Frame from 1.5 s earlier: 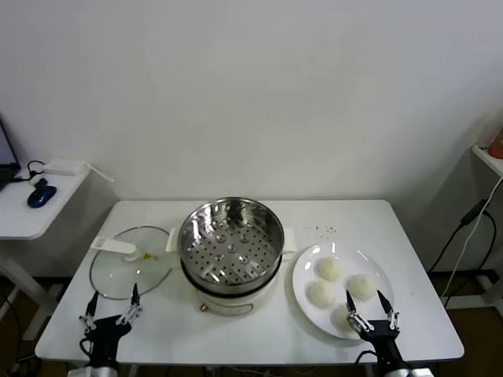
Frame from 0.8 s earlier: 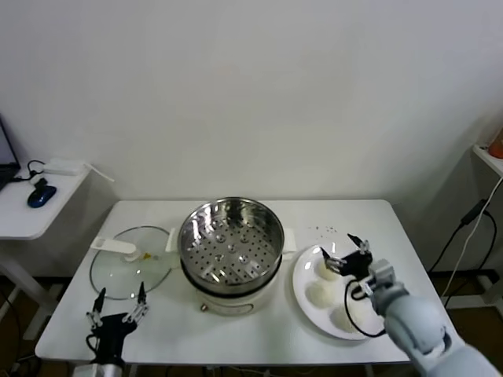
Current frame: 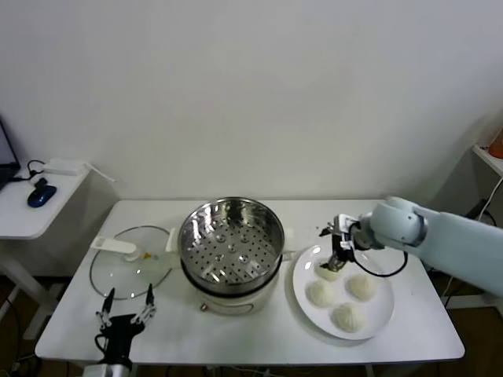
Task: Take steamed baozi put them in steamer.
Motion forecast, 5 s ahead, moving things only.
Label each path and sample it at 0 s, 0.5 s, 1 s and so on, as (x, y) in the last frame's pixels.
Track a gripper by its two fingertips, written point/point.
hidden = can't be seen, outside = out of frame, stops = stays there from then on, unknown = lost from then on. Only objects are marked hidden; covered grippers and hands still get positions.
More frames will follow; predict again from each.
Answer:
white baozi: (329, 269) (329, 269) (329, 269) (330, 267) (330, 264) (331, 261) (318, 252) (287, 232) (255, 213) (235, 206) (231, 215)
robot's left gripper: (112, 286)/(149, 281) (111, 288)/(147, 283) (110, 292)/(146, 288) (108, 293)/(144, 289) stops
robot's right gripper: (327, 239)/(329, 269) (337, 241)/(344, 268) (334, 250)/(340, 276) (333, 252)/(338, 278) (333, 254)/(337, 276) (334, 255)/(338, 273) (326, 225)/(331, 243) (287, 193)/(297, 210) (244, 185)/(260, 198) (225, 197)/(245, 203) (224, 206)/(244, 211)

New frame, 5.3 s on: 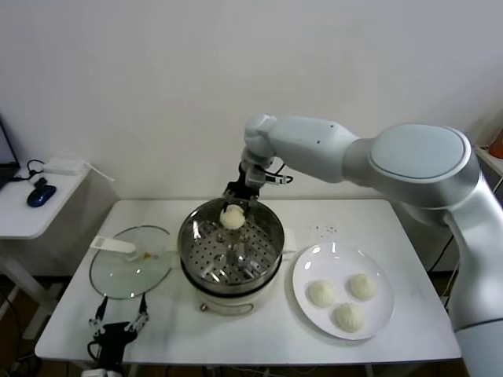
white baozi: (232, 217) (232, 224) stops
white baozi: (321, 293) (321, 293) (321, 293) (321, 293) (321, 293) (321, 293) (321, 293) (320, 293) (320, 291) (320, 282) (310, 250)
robot's right gripper: (224, 209)/(244, 214) (218, 210)/(245, 217) (229, 208)/(258, 220) (274, 210)/(298, 235) (330, 240)/(341, 269) (326, 265)/(331, 294) (324, 270)/(328, 298) (325, 275)/(329, 303) (325, 278)/(329, 301) (325, 269)/(329, 290) (311, 232)/(316, 254)

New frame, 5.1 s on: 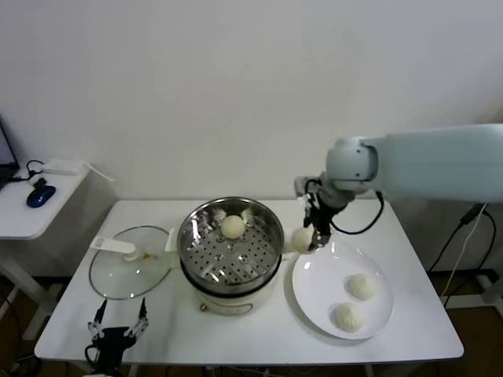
white baozi: (304, 240) (249, 216) (214, 229) (207, 243) stops
white baozi: (348, 317) (348, 317) (348, 317) (348, 317) (348, 317) (348, 317) (348, 317) (348, 317) (348, 317) (347, 315) (331, 273)
robot's right gripper: (304, 224)/(309, 246) (248, 203)/(251, 224) (217, 217)/(218, 237) (211, 229)/(212, 249) (217, 219)/(218, 246) (288, 226)/(296, 254) (348, 273)/(360, 304) (351, 293)/(361, 325) (346, 296)/(355, 327) (349, 304)/(355, 323) (328, 263)/(336, 279)

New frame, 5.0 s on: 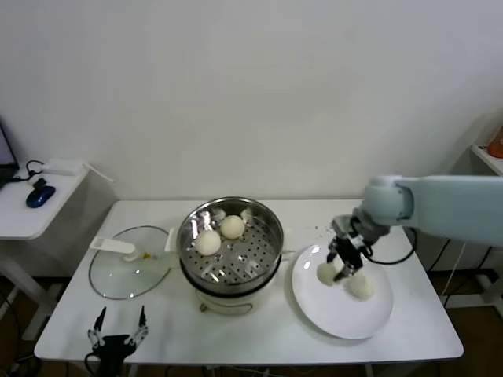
white baozi: (331, 273) (275, 243) (244, 257) (222, 268) (227, 267) stops
white baozi: (362, 286) (362, 286) (362, 286) (362, 286) (362, 286) (362, 286) (362, 286) (362, 286) (361, 286) (357, 281) (345, 260)
robot's left gripper: (104, 305)/(141, 303) (106, 307)/(143, 305) (104, 306)/(141, 304) (103, 305)/(141, 303) (103, 306)/(141, 304) (107, 305)/(144, 303) (106, 308)/(143, 306) stops
robot's right gripper: (328, 263)/(336, 279) (270, 233)/(285, 246) (231, 253)/(248, 259) (215, 259)/(235, 265) (223, 246)/(253, 256) (284, 220)/(306, 245) (346, 240)/(358, 268) (363, 257)/(373, 285) (363, 268)/(373, 295) (359, 272)/(366, 292) (349, 252)/(355, 271)

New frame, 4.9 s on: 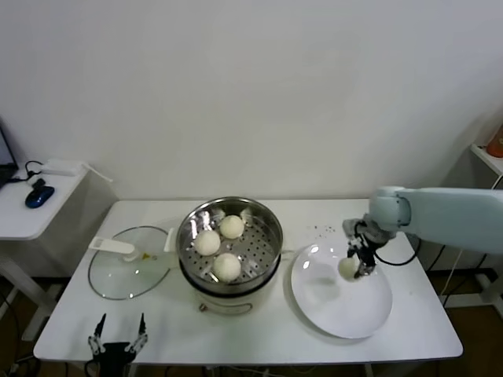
white baozi: (351, 269) (318, 228) (268, 218) (255, 233) (255, 243) stops
robot's left gripper: (104, 312)/(141, 311) (102, 309)/(140, 309) (98, 311)/(136, 311) (97, 315)/(135, 314) (98, 315)/(135, 314) (99, 313)/(136, 313) (105, 308)/(143, 309) (117, 305)/(153, 307) (120, 304)/(156, 306) (117, 305)/(153, 307) (115, 306)/(152, 308)
robot's right gripper: (352, 259)/(359, 278) (323, 218)/(328, 238) (275, 205)/(277, 224) (260, 221)/(261, 240) (259, 230)/(260, 251) (267, 216)/(266, 243) (283, 187)/(273, 214) (288, 172)/(266, 195) (325, 195)/(294, 208) (355, 279)/(322, 281) (361, 300)/(326, 300)

